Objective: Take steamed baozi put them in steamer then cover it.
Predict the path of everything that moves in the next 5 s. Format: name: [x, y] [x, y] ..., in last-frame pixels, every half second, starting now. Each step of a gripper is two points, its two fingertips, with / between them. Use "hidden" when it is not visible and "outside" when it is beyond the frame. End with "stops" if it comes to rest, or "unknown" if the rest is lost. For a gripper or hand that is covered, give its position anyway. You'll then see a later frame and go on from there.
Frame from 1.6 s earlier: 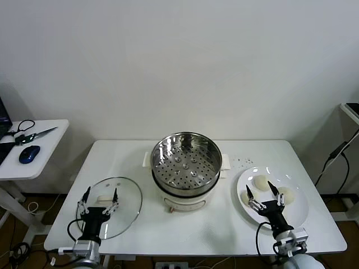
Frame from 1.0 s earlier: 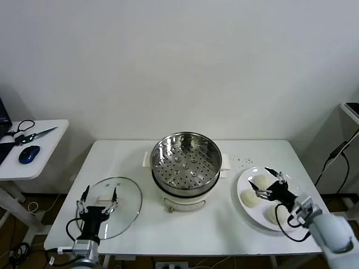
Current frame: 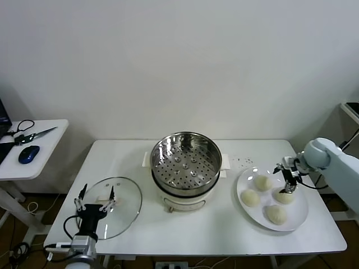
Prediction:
white baozi: [262, 182] [262, 182] [261, 182] [257, 172] [249, 148] [221, 129] [197, 134] [188, 149] [186, 154] stops
robot's left gripper: [89, 195]/[114, 196] [87, 197]/[112, 198] [85, 198]/[110, 199] [85, 198]/[110, 200] [85, 199]/[111, 201] [86, 199]/[112, 200] [86, 198]/[112, 200] [83, 200]/[109, 201] stops
robot's right gripper: [273, 183]/[278, 201] [264, 181]/[269, 199] [264, 184]/[269, 199] [264, 182]/[269, 195] [248, 147]/[258, 159] [207, 124]/[223, 131] [185, 144]/[201, 144] [181, 159]/[198, 158] [180, 158]/[200, 157] [195, 139]/[216, 145] [246, 152]/[257, 171]

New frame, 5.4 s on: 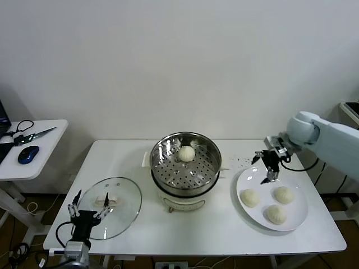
white baozi: [250, 197] [250, 197] [250, 197] [251, 194] [254, 187] [241, 151] [203, 132] [179, 155] [172, 168] stops
robot's left gripper: [83, 201]/[109, 203] [84, 202]/[109, 204] [83, 203]/[109, 205] [83, 203]/[109, 205] [84, 203]/[109, 205] [87, 200]/[113, 203] [89, 196]/[115, 201] stops
robot's right gripper: [257, 180]/[264, 199] [257, 195]/[261, 214] [253, 198]/[257, 216] [251, 198]/[254, 214] [256, 187]/[259, 202] [242, 143]/[244, 159] [200, 136]/[202, 153] [180, 158]/[183, 174] [176, 167]/[179, 183] [182, 159]/[186, 178] [219, 153]/[225, 173]

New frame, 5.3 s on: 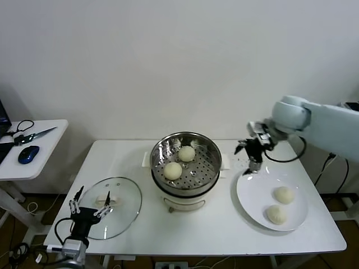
white baozi: [276, 214] [276, 214] [276, 214] [275, 209] [274, 200] [270, 181] [237, 157] [204, 149] [194, 174] [194, 181] [194, 181]
robot's left gripper: [85, 197]/[111, 201] [86, 197]/[111, 201] [85, 199]/[111, 203] [86, 200]/[112, 204] [87, 200]/[112, 204] [88, 202]/[113, 206] [86, 202]/[111, 207] [84, 203]/[109, 207] stops
robot's right gripper: [245, 169]/[252, 190] [275, 203]/[282, 224] [280, 210]/[288, 231] [274, 212]/[282, 231] [274, 211]/[281, 228] [265, 176]/[276, 190] [230, 139]/[248, 146] [191, 160]/[210, 160] [188, 185]/[206, 182] [185, 188]/[207, 185] [195, 160]/[216, 164]

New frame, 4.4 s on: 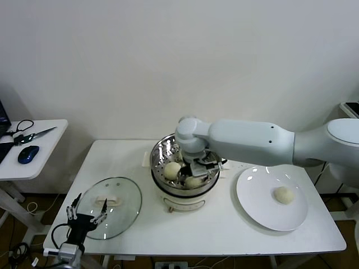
white baozi: [284, 194] [284, 194] [284, 194] [284, 194] [284, 194] [284, 194] [283, 193] [270, 168] [238, 139] [218, 137] [213, 149]
robot's left gripper: [83, 204]/[108, 209] [84, 204]/[109, 209] [88, 203]/[113, 208] [88, 203]/[112, 209] [86, 202]/[110, 208] [85, 203]/[110, 209] [86, 204]/[110, 210] [88, 203]/[112, 209] [92, 202]/[116, 208] [93, 202]/[117, 208] [90, 201]/[115, 207]
robot's right gripper: [186, 189]/[207, 186] [190, 167]/[212, 169] [228, 146]/[243, 163] [272, 175]/[279, 194] [287, 191]/[291, 210] [286, 194]/[290, 213] [286, 195]/[289, 210] [275, 170]/[276, 184] [238, 133]/[240, 148] [211, 142]/[213, 158] [208, 159]/[210, 174]

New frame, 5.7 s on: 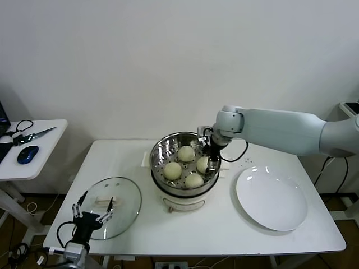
glass lid with white handle: [109, 208] [109, 208] [109, 208] [109, 208] [109, 208] [109, 208] [109, 208] [110, 207] [106, 204] [95, 192] [95, 174]
robot's left gripper: [89, 202]/[114, 207] [89, 201]/[114, 206] [88, 197]/[113, 203] [85, 194]/[110, 201] [96, 199]/[109, 213] [105, 201]/[108, 216] [107, 196]/[109, 210] [106, 189]/[107, 201] [106, 192]/[107, 196] [98, 185]/[99, 186] [78, 159]/[79, 161]
robot's right gripper: [208, 159]/[210, 178] [208, 143]/[209, 163] [214, 120]/[207, 140] [236, 120]/[221, 135] [261, 143]/[241, 152] [275, 161]/[254, 167] [279, 168]/[258, 174] [279, 172]/[258, 177] [279, 173]/[258, 179] [284, 172]/[263, 178] [287, 168]/[266, 174]

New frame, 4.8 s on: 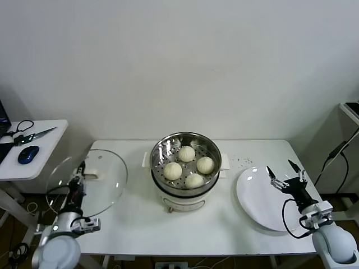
glass lid with white handle: [87, 183] [107, 159] [140, 156] [176, 158] [184, 159] stops
robot's left gripper: [84, 172]/[84, 173] [95, 144]/[96, 145] [141, 141]/[141, 142] [175, 141]/[175, 143] [183, 145]/[184, 147] [184, 147]/[184, 149] [182, 148]/[182, 149] [181, 148]/[181, 149] [180, 145]/[181, 154] [178, 145]/[181, 161] [148, 148]/[159, 164]

